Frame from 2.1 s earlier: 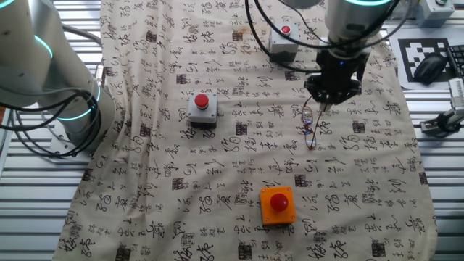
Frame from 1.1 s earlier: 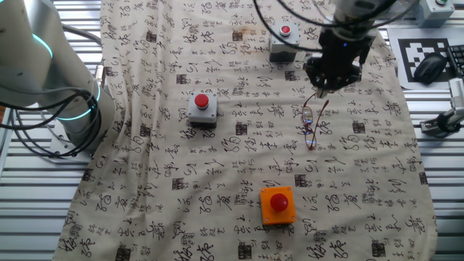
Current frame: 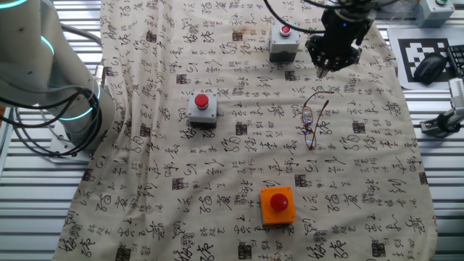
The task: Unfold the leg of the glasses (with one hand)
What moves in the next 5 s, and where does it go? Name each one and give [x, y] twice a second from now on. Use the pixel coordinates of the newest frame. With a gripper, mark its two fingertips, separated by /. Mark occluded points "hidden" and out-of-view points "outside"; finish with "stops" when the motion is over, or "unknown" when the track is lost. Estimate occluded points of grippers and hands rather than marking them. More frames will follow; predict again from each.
thin-framed glasses: [312, 122] [312, 122] [312, 122] [312, 122] [313, 122] [314, 124] [316, 126] [317, 128] stops
gripper: [320, 77]/[320, 77] [320, 77]/[320, 77] [324, 87]/[324, 87] [327, 92]/[327, 92] [328, 101]/[328, 101] [328, 105]/[328, 105] [328, 110]/[328, 110] [327, 113]/[327, 113] [320, 112]/[320, 112] [318, 107]/[318, 107] [314, 99]/[322, 101]

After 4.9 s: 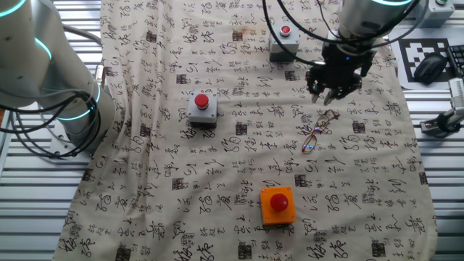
thin-framed glasses: [319, 130] [320, 130] [320, 130] [320, 130] [320, 130] [320, 130] [320, 130] [320, 130] [319, 128] [314, 120] [310, 114]
gripper: [315, 99]/[323, 101] [316, 100]/[324, 102] [316, 101]/[324, 103] [309, 99]/[317, 101] [317, 100]/[325, 102] [324, 103]/[331, 104] [327, 107]/[334, 108] [325, 113]/[333, 114] [322, 112]/[329, 114] [319, 99]/[319, 99] [317, 93]/[318, 93]

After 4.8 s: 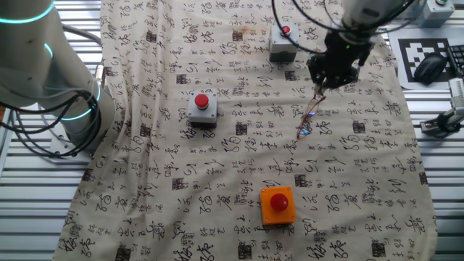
gripper: [317, 93]/[317, 94] [317, 93]/[317, 93] [317, 92]/[317, 93] [317, 92]/[317, 92] [313, 91]/[319, 93] [309, 91]/[324, 97] [313, 101]/[316, 102] [313, 109]/[313, 109] [316, 119]/[316, 119] [319, 118]/[319, 118] [321, 111]/[321, 111]

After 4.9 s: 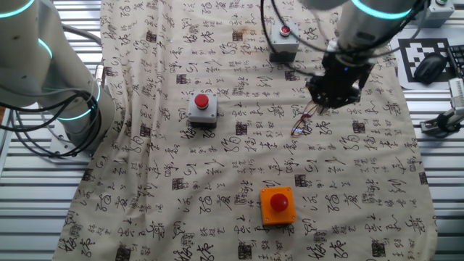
gripper: [321, 112]/[321, 112] [323, 107]/[323, 107] [324, 101]/[324, 101] [325, 97]/[325, 97] [327, 93]/[327, 93] [325, 95]/[325, 95] [326, 93]/[326, 93] [325, 92]/[325, 92] [323, 94]/[323, 94] [315, 103]/[315, 103] [315, 104]/[315, 104]

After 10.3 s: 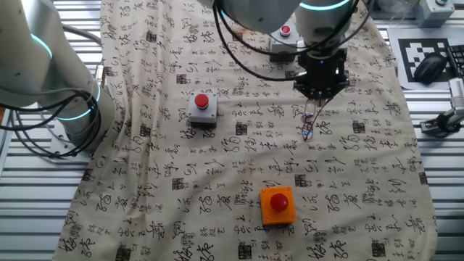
thin-framed glasses: [312, 113] [312, 113] [312, 113] [312, 113] [312, 113] [311, 113] [310, 114] [310, 117] [308, 122] stops
gripper: [319, 107]/[319, 107] [319, 107]/[319, 107] [312, 109]/[325, 108] [311, 108]/[327, 108] [311, 105]/[327, 106] [312, 105]/[326, 107] [318, 106]/[319, 107] [318, 110]/[319, 110] [317, 116]/[318, 116] stops

